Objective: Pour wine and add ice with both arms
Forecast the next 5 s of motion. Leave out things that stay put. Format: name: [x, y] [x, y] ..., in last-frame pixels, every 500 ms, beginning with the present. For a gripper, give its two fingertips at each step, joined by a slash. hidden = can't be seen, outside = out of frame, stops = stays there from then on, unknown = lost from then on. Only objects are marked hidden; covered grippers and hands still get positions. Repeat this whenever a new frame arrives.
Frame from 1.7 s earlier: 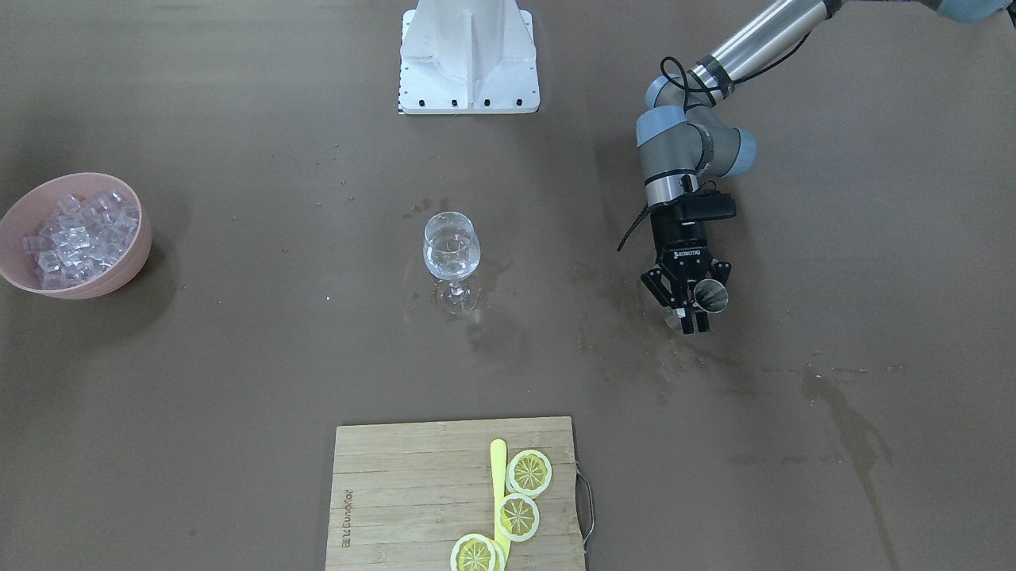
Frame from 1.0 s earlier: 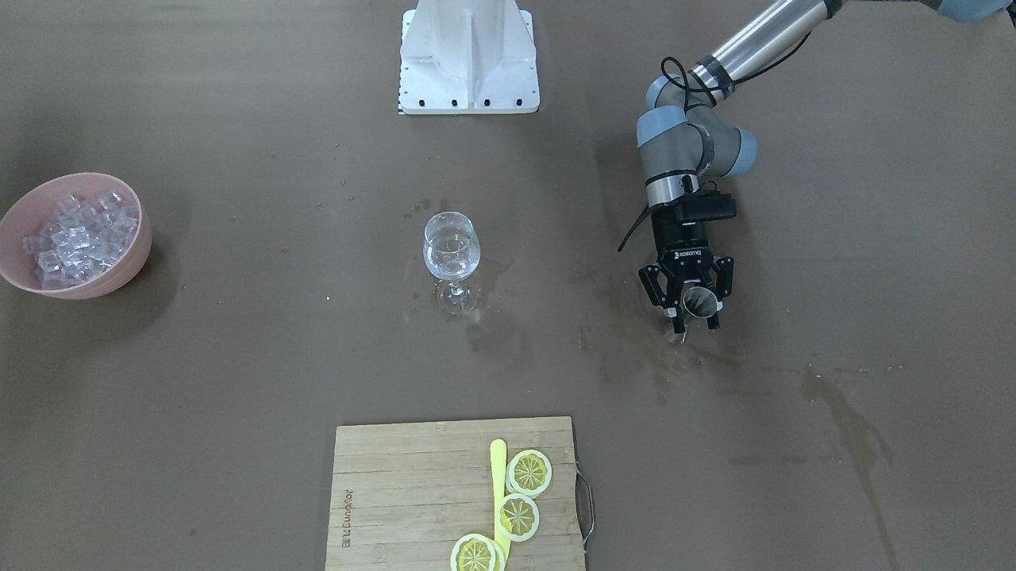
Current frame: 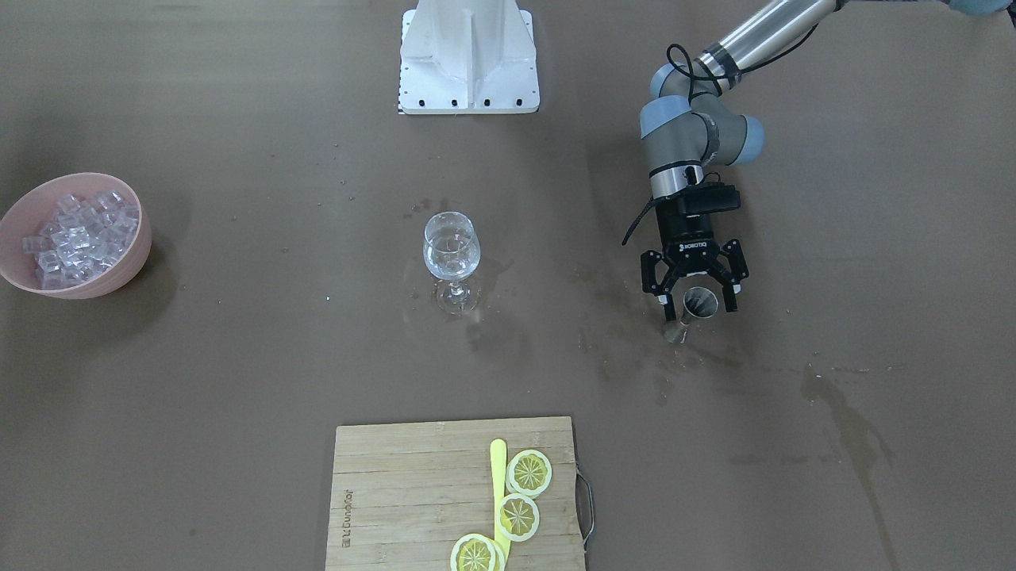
robot's left gripper: [730, 313]/[674, 321] [731, 295]/[674, 301] [717, 273]/[658, 277] [726, 232]/[661, 237] [791, 244]/[718, 252] [840, 252]/[762, 260] [856, 251]/[778, 258] [868, 253]/[789, 258] stops
robot's right gripper: outside outside outside outside outside [19, 253]/outside [83, 225]/[17, 234] [120, 227]/[55, 240] [115, 232]/[52, 246] [107, 239]/[48, 252] [109, 238]/[55, 250]

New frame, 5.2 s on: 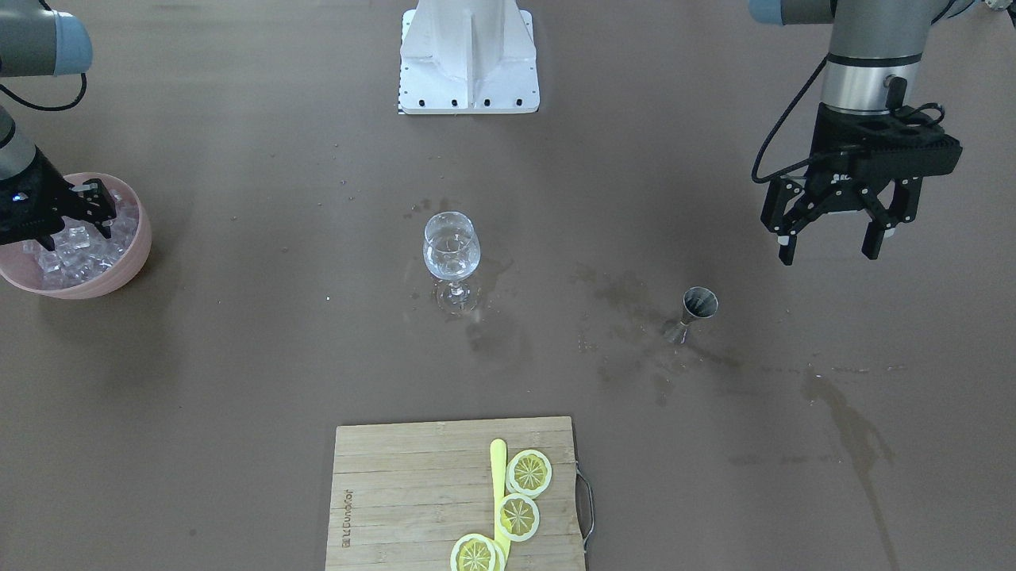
clear ice cube: [78, 238] [78, 238] [80, 237] [107, 229] [133, 221] [163, 213] [246, 215] [330, 217] [399, 218] [429, 217] [438, 232]
robot's left gripper: [867, 256]/[789, 262] [868, 259]/[790, 265] [868, 259]/[789, 265] [870, 260]/[792, 265] [964, 274]/[874, 276] outside/[1014, 278] outside outside stops
robot's right gripper: [109, 236]/[56, 248] [106, 236]/[64, 245] [93, 240]/[78, 244] [86, 220]/[69, 223] [107, 209]/[90, 213] [177, 216]/[160, 219] [265, 209]/[249, 213] [355, 217]/[339, 220] [424, 223]/[410, 227] [443, 220]/[429, 224] [456, 223]/[440, 227]

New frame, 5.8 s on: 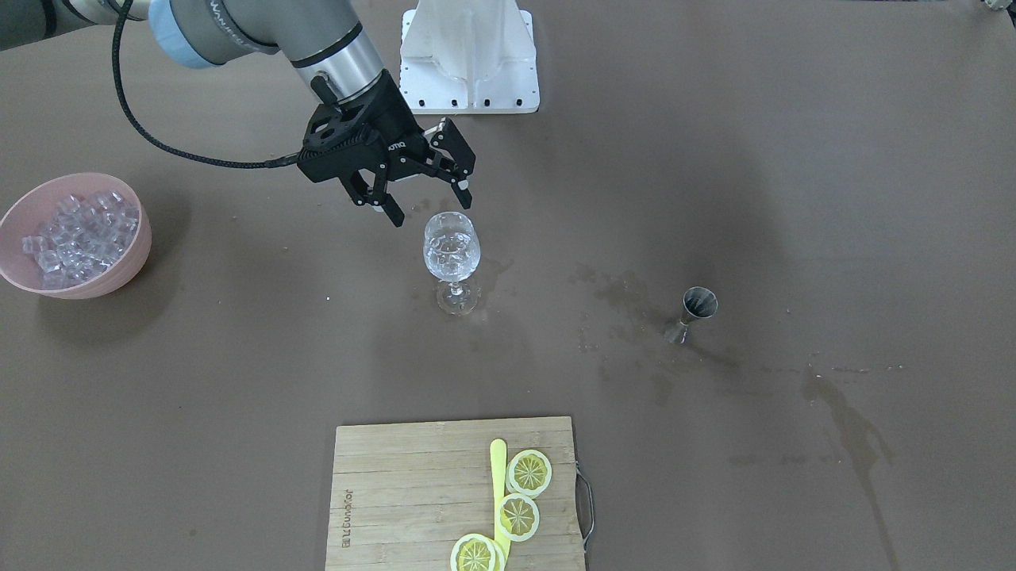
robot's right gripper: [468, 209]/[405, 226] [385, 235]/[317, 247] [188, 281]/[108, 293] outside outside outside outside outside outside outside outside

